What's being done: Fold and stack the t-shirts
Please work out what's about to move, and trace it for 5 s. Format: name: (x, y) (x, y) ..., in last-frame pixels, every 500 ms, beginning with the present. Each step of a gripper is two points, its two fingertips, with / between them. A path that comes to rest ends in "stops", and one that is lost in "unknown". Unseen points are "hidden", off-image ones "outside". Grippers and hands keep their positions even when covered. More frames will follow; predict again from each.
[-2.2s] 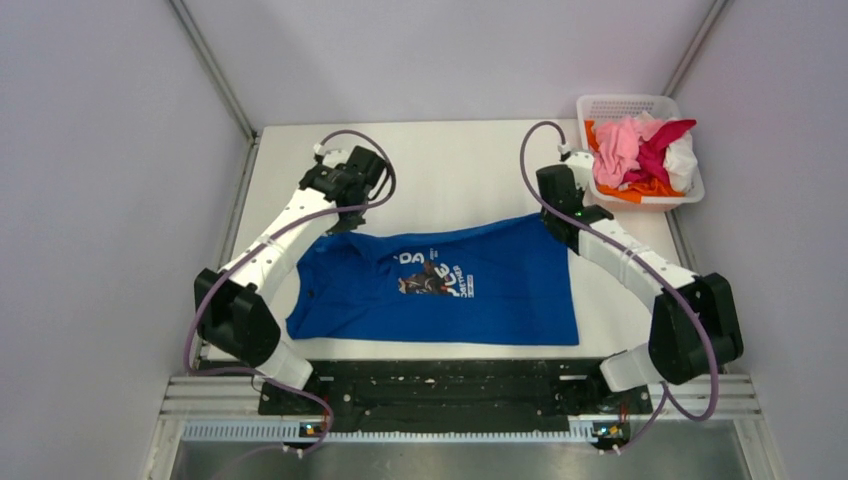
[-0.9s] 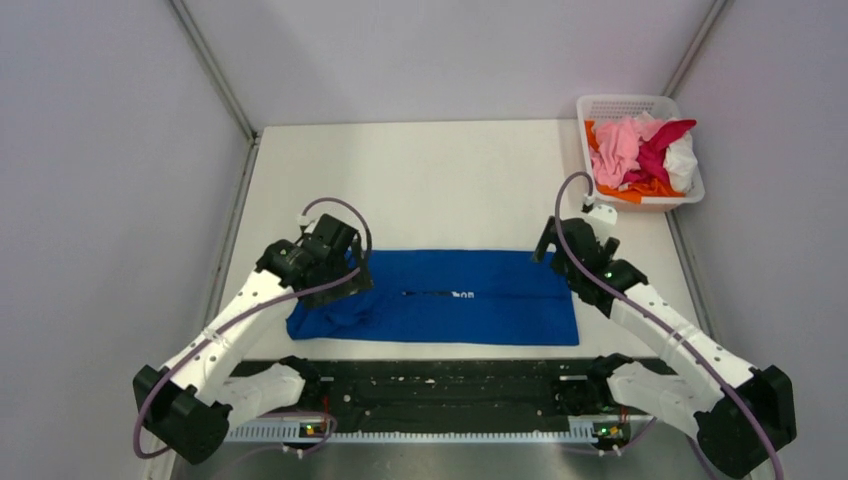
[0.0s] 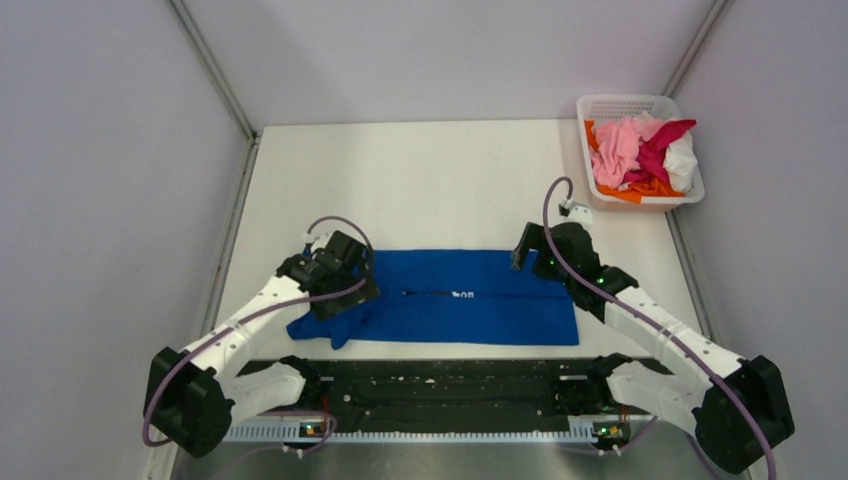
blue t-shirt: (435, 297) (435, 297) (435, 274) (441, 253) (443, 245) stops
robot's left gripper: (335, 312)/(371, 296) (341, 290)/(373, 272) (354, 231)/(381, 212) (418, 158)/(434, 137) (426, 151)/(442, 130) (392, 145)/(416, 130) (397, 192)/(413, 183) (400, 188)/(412, 182) (406, 184)/(409, 182) (407, 187)/(407, 187) (403, 188)/(403, 188)
robot's right gripper: (514, 252)/(549, 261) (495, 259)/(527, 261) (484, 279)/(515, 279) (440, 310)/(469, 298) (435, 318)/(464, 304) (465, 274)/(498, 271) (493, 256)/(528, 259) (503, 258)/(539, 263) stops

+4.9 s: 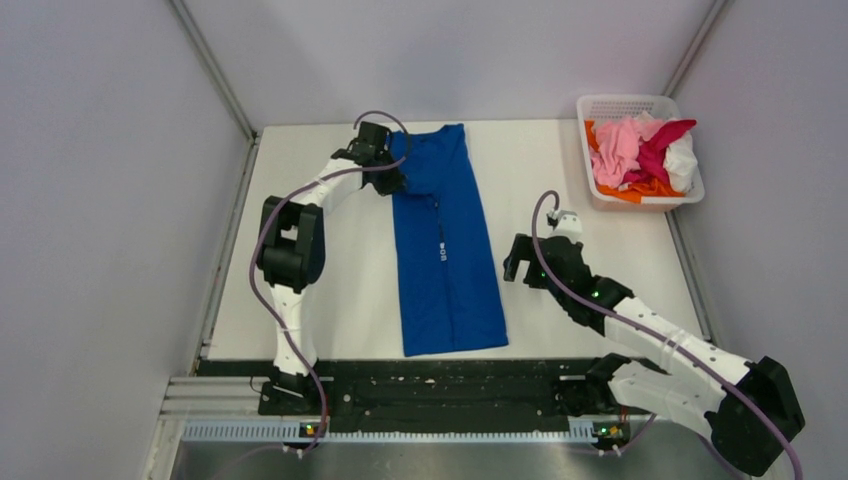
blue t-shirt: (443, 245) (443, 245) (443, 245) (443, 245) (442, 245) (442, 245) (441, 243) (437, 216) (437, 207) stops
robot's left gripper: (404, 187)/(404, 187) (391, 213)/(414, 199) (390, 287)/(424, 278) (382, 355)/(413, 345) (402, 350)/(418, 344) (414, 343)/(414, 343) (411, 336)/(411, 336) (409, 260)/(409, 260) (406, 221)/(406, 221) (402, 213)/(403, 213) (382, 212)/(408, 195)
robot's right gripper: (508, 260)/(544, 265) (505, 264)/(541, 269) (492, 300)/(524, 302) (493, 327)/(521, 332) (495, 332)/(506, 334) (498, 335)/(498, 335) (488, 324)/(488, 324) (470, 251)/(470, 251) (471, 208)/(471, 208) (472, 202)/(472, 202) (468, 192)/(488, 197)

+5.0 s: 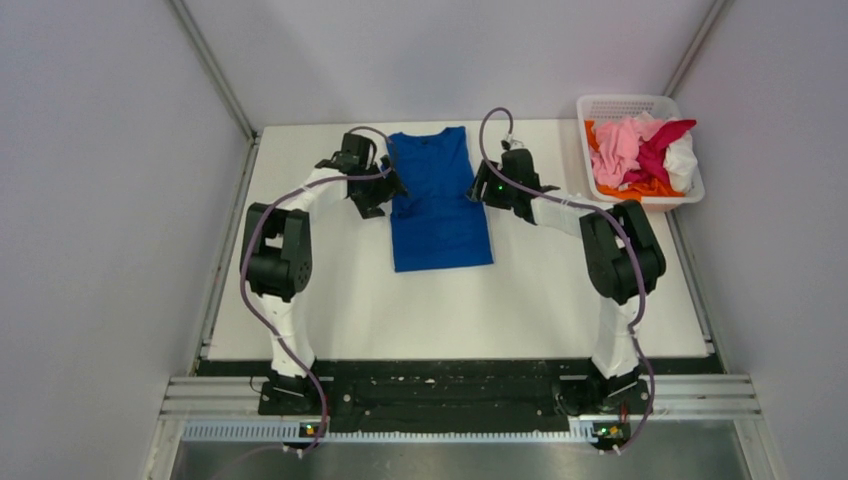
blue t-shirt: (436, 202) (436, 202) (436, 202) (436, 202) (436, 202) (436, 202) (435, 210) (433, 240) (434, 243) (436, 231) (437, 227)
robot's left gripper: (384, 212)/(408, 195) (390, 237)/(419, 222) (398, 200)/(426, 186) (378, 228)/(408, 213) (382, 276)/(403, 263) (397, 268)/(408, 261) (402, 271)/(402, 271) (377, 301)/(377, 301) (386, 243)/(386, 243) (387, 201)/(387, 201) (392, 195)/(400, 190)
robot's right gripper: (468, 193)/(486, 197) (483, 227)/(512, 237) (506, 240)/(537, 249) (496, 255)/(525, 265) (483, 259)/(499, 264) (483, 257)/(490, 260) (486, 269)/(486, 269) (472, 306)/(472, 306) (490, 248)/(490, 248) (490, 208)/(490, 208) (488, 200)/(488, 200)

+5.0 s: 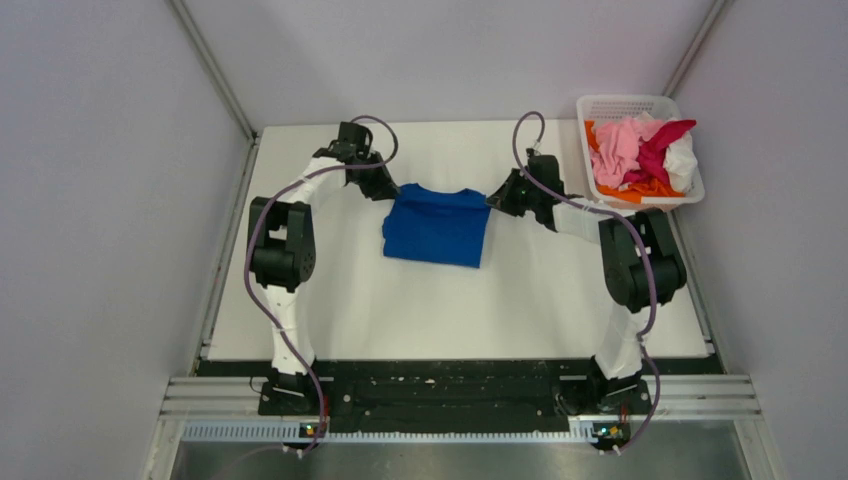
blue t-shirt: (437, 227) (439, 224) (439, 223) (439, 219) (440, 220) (440, 218) (436, 216) (436, 216) (427, 213) (352, 189) (302, 172)
robot's left gripper: (394, 195)/(399, 192) (388, 192)/(411, 176) (415, 189)/(439, 174) (408, 189)/(432, 173) (393, 212)/(418, 200) (394, 213)/(394, 213) (329, 192)/(337, 190) (386, 200)/(404, 194) (393, 203)/(393, 203) (317, 180)/(317, 180) (262, 156)/(262, 156)
robot's right gripper: (488, 201)/(488, 201) (480, 180)/(502, 191) (456, 189)/(475, 197) (459, 188)/(481, 196) (496, 213)/(522, 220) (514, 217)/(543, 223) (522, 223)/(554, 230) (522, 224)/(554, 230) (522, 223)/(554, 230) (526, 223)/(559, 230) (531, 224)/(565, 232)

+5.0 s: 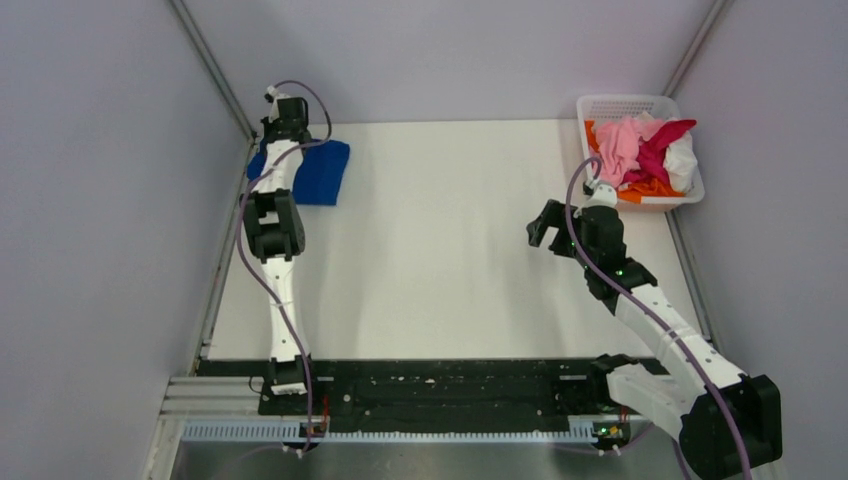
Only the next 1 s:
robot's left gripper: (261, 153)/(261, 153) (231, 143)/(265, 135) (318, 228)/(351, 215)

